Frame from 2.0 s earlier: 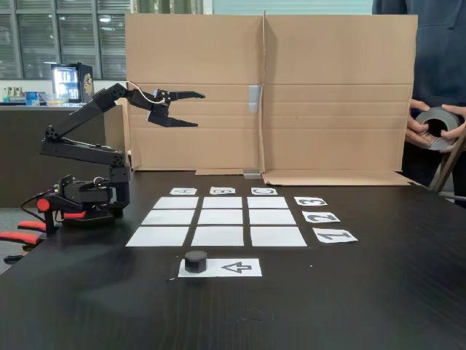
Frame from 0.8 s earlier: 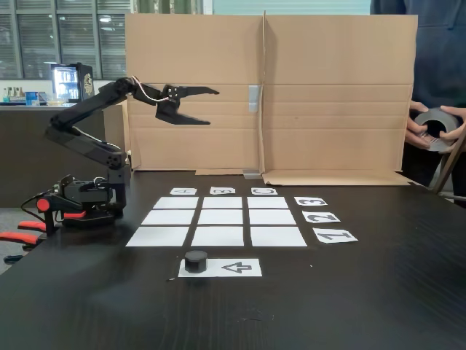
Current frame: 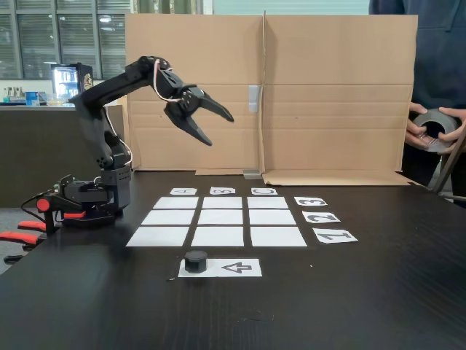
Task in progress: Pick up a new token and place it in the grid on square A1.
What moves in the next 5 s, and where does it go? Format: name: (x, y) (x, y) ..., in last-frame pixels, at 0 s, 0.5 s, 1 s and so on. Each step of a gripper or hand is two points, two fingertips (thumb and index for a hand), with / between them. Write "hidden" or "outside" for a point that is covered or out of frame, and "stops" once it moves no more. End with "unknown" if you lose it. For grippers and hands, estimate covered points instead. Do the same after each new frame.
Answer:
black robot gripper: (212, 145)/(234, 121) (210, 166)/(236, 151) (194, 194)/(223, 187) (176, 216)/(205, 212) (168, 232)/(198, 230) (175, 240)/(208, 240) (182, 248)/(217, 249) (183, 253)/(218, 256) (181, 256)/(216, 259) (179, 260)/(213, 265) (179, 262)/(208, 267)
hand on the right: (439, 109)/(438, 135) (438, 109)/(438, 135) (438, 109)/(438, 135) (439, 109)/(439, 135) (440, 109)/(439, 135) (441, 109)/(440, 135) (442, 109)/(441, 135) (444, 110)/(442, 135) (449, 113)/(442, 135) stops

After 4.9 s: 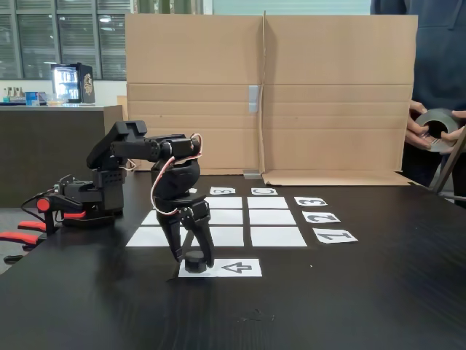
black cylindrical token: (196, 262) (190, 260) (190, 259) (205, 222) (210, 187) (187, 168) (169, 173) (164, 191) (160, 208) (156, 223) (154, 228)
black robot gripper: (179, 262)/(210, 267) (180, 262)/(200, 267) (180, 260)/(200, 265) (195, 224)/(215, 226) (200, 190)/(220, 191) (178, 172)/(197, 170) (159, 177)/(179, 174) (154, 193)/(174, 192) (150, 210)/(170, 210) (145, 224)/(166, 226) (144, 230)/(164, 233)

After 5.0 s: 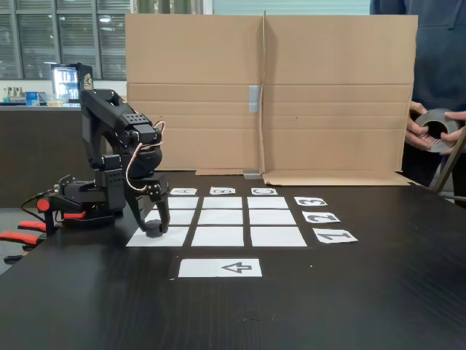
black robot gripper: (144, 230)/(164, 233) (144, 232)/(164, 234) (144, 233)/(164, 235) (144, 233)/(174, 234) (144, 233)/(178, 233) (146, 219)/(181, 218) (161, 189)/(194, 178) (197, 151)/(223, 130) (215, 127)/(234, 100) (205, 125)/(219, 95) (189, 132)/(200, 100)
hand on the left: (426, 111)/(427, 129) (426, 111)/(427, 129) (426, 111)/(427, 129) (427, 111)/(429, 128) (427, 111)/(430, 128) (431, 111)/(433, 128) (436, 112)/(439, 129) (436, 112)/(440, 130) (435, 112)/(438, 130) stops
hand on the right: (445, 114)/(441, 135) (444, 114)/(441, 135) (444, 114)/(441, 135) (445, 113)/(441, 135) (446, 113)/(442, 134) (451, 113)/(447, 134) (456, 114)/(452, 135) (457, 114)/(453, 136) (456, 114)/(451, 136) stops

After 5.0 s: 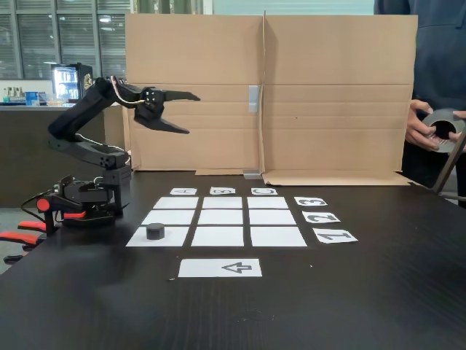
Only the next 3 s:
black robot gripper: (189, 132)/(200, 100) (181, 142)/(191, 109) (182, 144)/(191, 112) (182, 147)/(191, 115) (182, 146)/(190, 114) stops

